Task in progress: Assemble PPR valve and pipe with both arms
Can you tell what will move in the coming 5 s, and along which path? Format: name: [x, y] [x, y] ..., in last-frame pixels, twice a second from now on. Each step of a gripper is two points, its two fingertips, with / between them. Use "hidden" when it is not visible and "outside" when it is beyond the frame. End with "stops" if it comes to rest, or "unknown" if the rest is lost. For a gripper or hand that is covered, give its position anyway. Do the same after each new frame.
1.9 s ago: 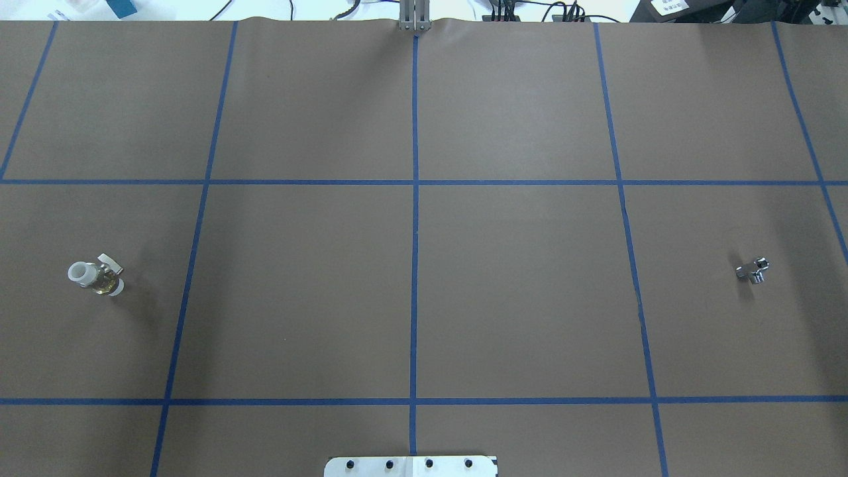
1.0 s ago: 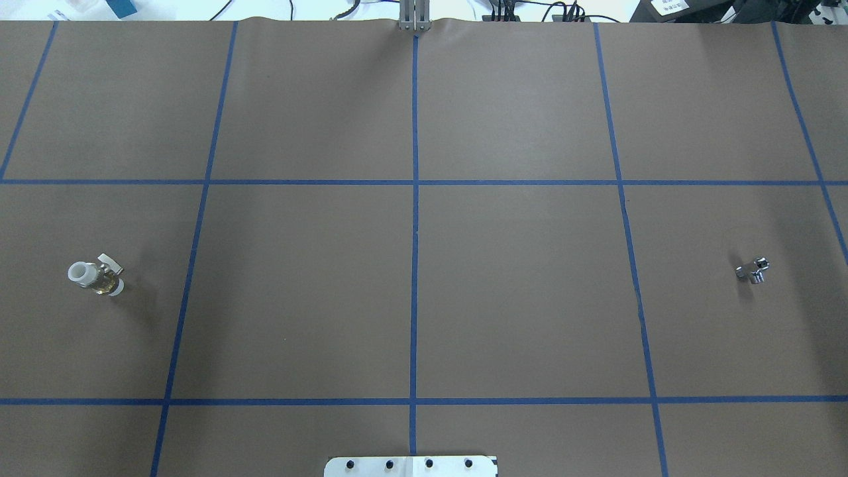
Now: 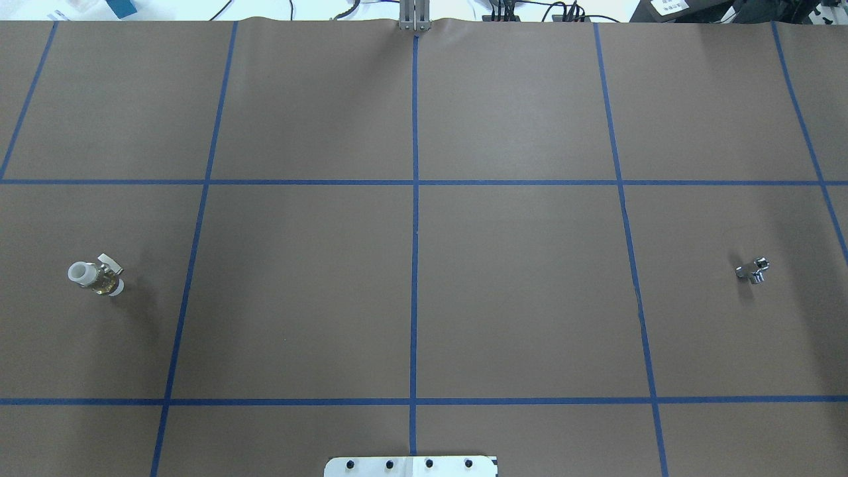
white and brass PPR valve: [97, 277] [97, 277] [97, 277] [97, 277] [97, 277] [97, 277] [97, 277] [108, 272] [183, 263] [288, 258] [399, 256]
robot's left gripper: outside [8, 220]/[55, 232] [57, 253]/[105, 265] [65, 267]/[113, 279] [69, 270]/[114, 282] [76, 273]/[112, 282] [80, 274]/[109, 282] [89, 272]/[113, 278] [152, 253]/[177, 257] [296, 271]/[324, 271] [403, 259]/[429, 255]

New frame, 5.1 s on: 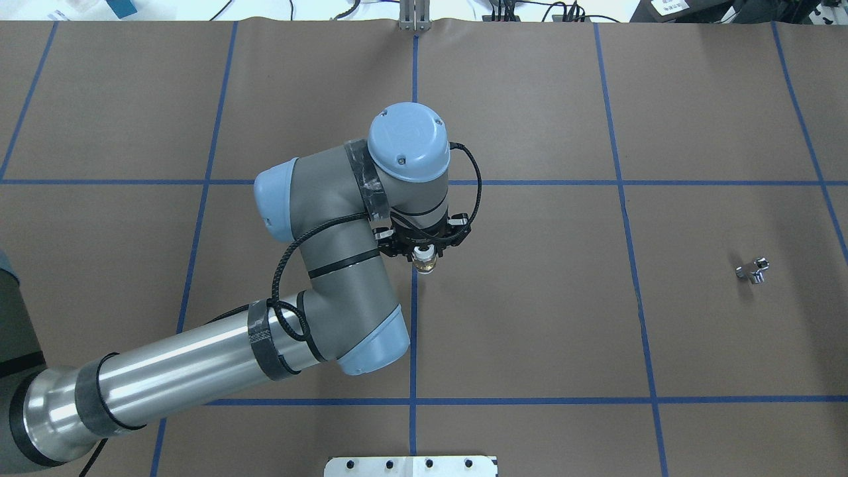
robot's left gripper: [410, 256]/[436, 252] [408, 253]/[433, 249] [403, 252]/[428, 250] [395, 251]/[436, 248] [384, 235]/[437, 230] [272, 216]/[332, 220] [92, 179]/[149, 201] outside outside stops
robot's right gripper: outside outside outside outside outside outside outside [828, 212]/outside [779, 231]/[830, 233] [743, 248]/[795, 248] [733, 261]/[782, 259]

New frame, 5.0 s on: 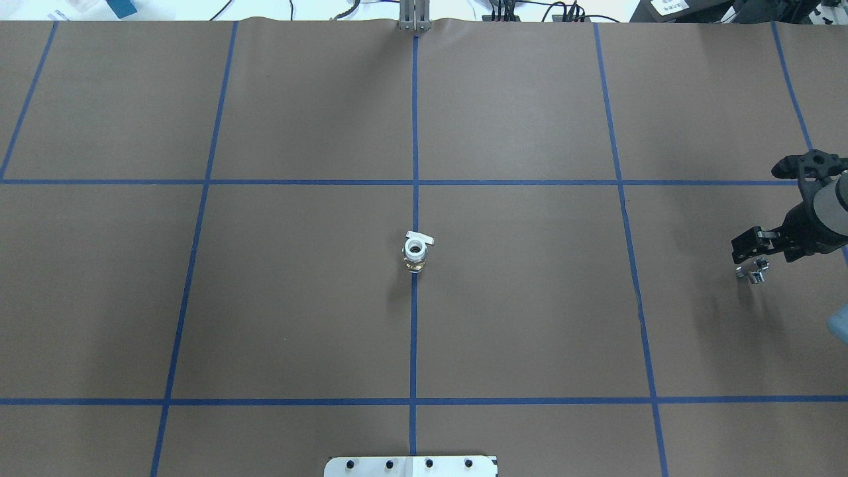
chrome pipe fitting: [753, 270] [752, 271] [750, 271] [736, 261] [677, 224] [598, 203] [515, 214] [442, 218] [414, 229] [415, 235] [416, 240]
robot's right gripper: [733, 260]/[782, 258] [732, 265]/[776, 263] [740, 266]/[760, 265] [728, 255]/[743, 254] [672, 214]/[688, 215] [589, 193]/[606, 197] [506, 203]/[524, 208] [432, 208]/[449, 215] [405, 218]/[421, 225] [407, 225]/[423, 232] [407, 232]/[423, 239]

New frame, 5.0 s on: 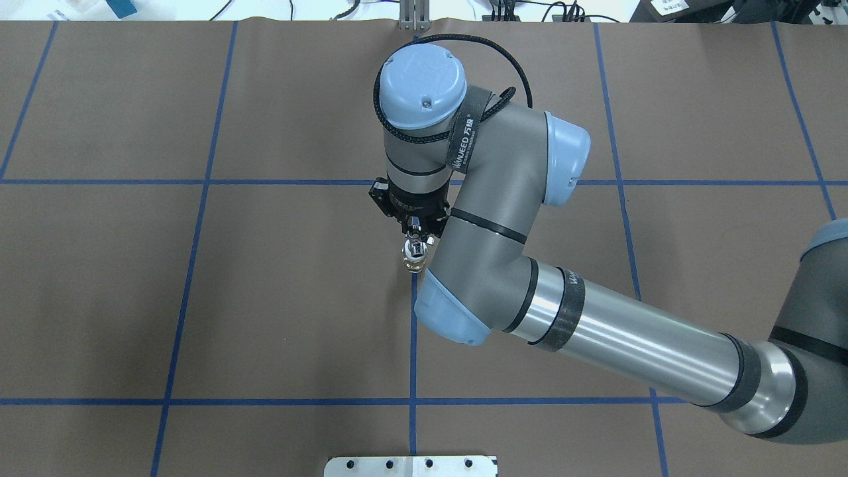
robot's right gripper: [407, 232]/[423, 238] [406, 234]/[422, 241] [406, 235]/[423, 241] [405, 237]/[422, 244] [408, 235]/[424, 241] [409, 234]/[425, 240] [405, 234]/[426, 242] [390, 215]/[442, 235] [434, 129]/[488, 154] [589, 77]/[645, 92] [785, 108]/[842, 102]

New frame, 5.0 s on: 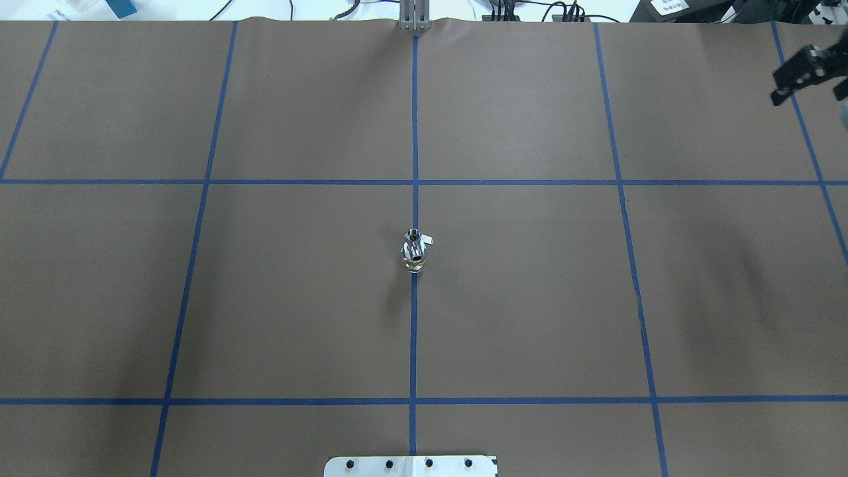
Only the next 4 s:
robot's right gripper: [774, 105]/[831, 99] outside outside stops

